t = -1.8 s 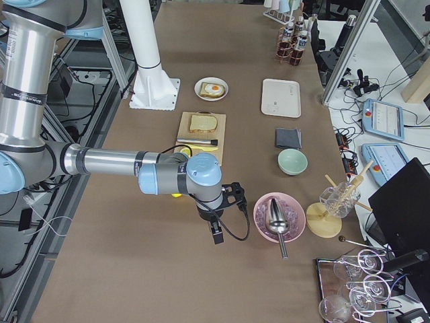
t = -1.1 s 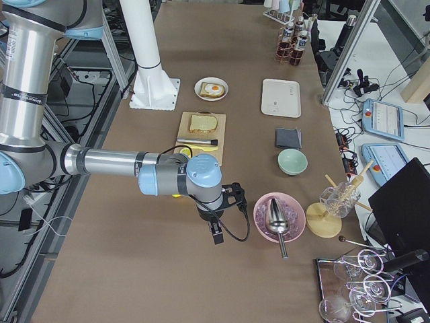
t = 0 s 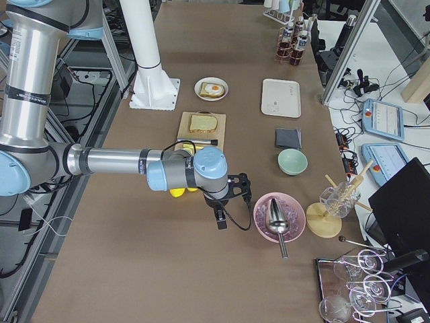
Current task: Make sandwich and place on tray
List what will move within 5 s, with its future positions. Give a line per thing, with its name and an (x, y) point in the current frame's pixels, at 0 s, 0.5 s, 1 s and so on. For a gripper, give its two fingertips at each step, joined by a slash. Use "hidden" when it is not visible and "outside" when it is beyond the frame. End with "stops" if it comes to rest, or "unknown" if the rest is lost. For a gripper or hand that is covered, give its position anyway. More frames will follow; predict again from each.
robot's right gripper: (218, 201)/(222, 225) (222, 186)/(225, 208) (223, 164)/(225, 184) (223, 145)/(224, 163) (220, 131)/(220, 148) (212, 121)/(211, 136) (205, 119)/(203, 132) (202, 122)/(201, 134) (201, 124)/(200, 134) (201, 126)/(200, 128) (201, 116)/(201, 119)

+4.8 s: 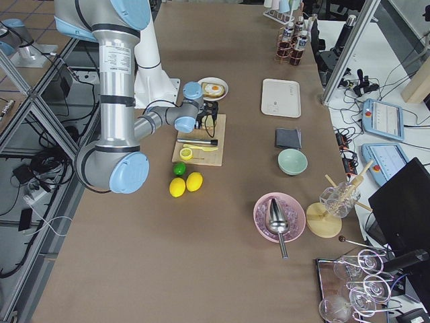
plain bread slice: (204, 121) (206, 109) (208, 97) (209, 85) stops
robot's left gripper: outside outside outside outside outside outside outside outside outside (228, 12)/(228, 14) (225, 31)/(225, 33)
robot's right gripper: (200, 122)/(200, 124) (203, 107)/(203, 110) (203, 91)/(203, 92) (205, 86)/(205, 87) (208, 85)/(208, 87) (209, 87)/(209, 89) (209, 87)/(209, 91) (213, 81)/(211, 94) (222, 84)/(220, 97) (229, 96)/(228, 111) (232, 113)/(232, 128)

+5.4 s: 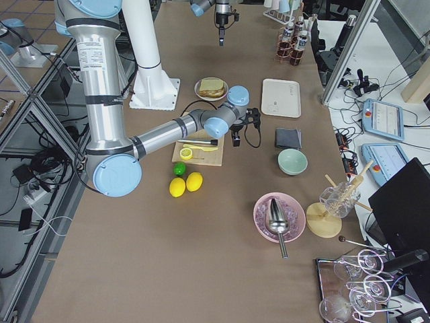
plain bread slice: (212, 85) (212, 85) (212, 85) (212, 85) (212, 85) (212, 85) (212, 85) (217, 84) (222, 83) (240, 82) (257, 82)
round white plate: (211, 89) (211, 89) (211, 89) (211, 89) (211, 89) (211, 89) (212, 89) (216, 88) (222, 87) (239, 86) (257, 86)
bread slice with fried egg: (212, 90) (212, 90) (212, 90) (212, 90) (212, 90) (212, 90) (213, 89) (218, 88) (223, 87) (240, 86) (258, 86)
robot's left gripper: (221, 42)/(221, 45) (213, 56)/(213, 61) (209, 66)/(208, 73) (214, 71)/(212, 77) (214, 76)/(213, 80) (214, 77)/(213, 80) (213, 78)/(213, 79) (215, 76)/(215, 76) (221, 76)/(221, 76) (236, 73)/(236, 73) (254, 72)/(254, 72)
robot's right gripper: (232, 128)/(235, 144) (231, 144)/(234, 161) (223, 161)/(227, 179) (218, 170)/(222, 189) (218, 170)/(221, 189) (218, 169)/(221, 189) (218, 168)/(221, 187) (218, 166)/(221, 186) (219, 165)/(223, 185) stops

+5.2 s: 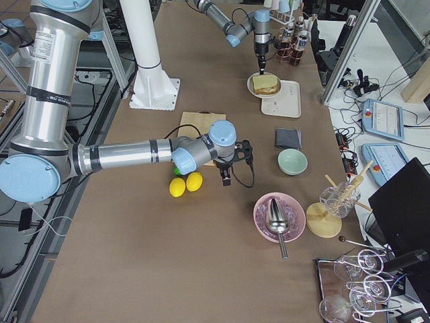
plain bread slice: (265, 81) (272, 85) (279, 89) stops
round white plate: (264, 85) (272, 89) (279, 93) stops
bread slice with fried egg: (265, 85) (273, 89) (280, 93) stops
robot's left gripper: (261, 74)/(261, 74) (272, 80)/(272, 80) (276, 82)/(276, 82) (278, 82)/(278, 82) (276, 76)/(278, 81) (258, 58)/(261, 64) (244, 36)/(243, 43) (241, 11)/(237, 19) outside outside outside
robot's right gripper: (222, 162)/(225, 182) (222, 160)/(226, 179) (222, 159)/(226, 179) (222, 159)/(226, 178) (222, 158)/(226, 177) (222, 159)/(227, 178) (223, 163)/(226, 182) (220, 176)/(224, 196) (217, 195)/(222, 215) (211, 201)/(215, 223) (210, 207)/(213, 229)

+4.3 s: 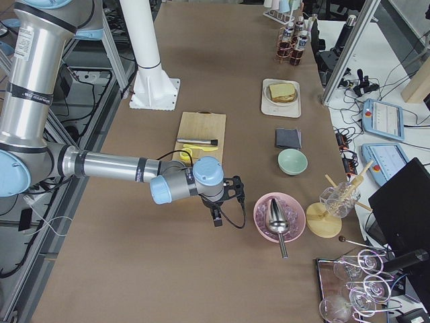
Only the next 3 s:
robot's right gripper: (213, 199)/(218, 221) (210, 203)/(213, 226) (207, 211)/(211, 234) (205, 212)/(208, 235) stops

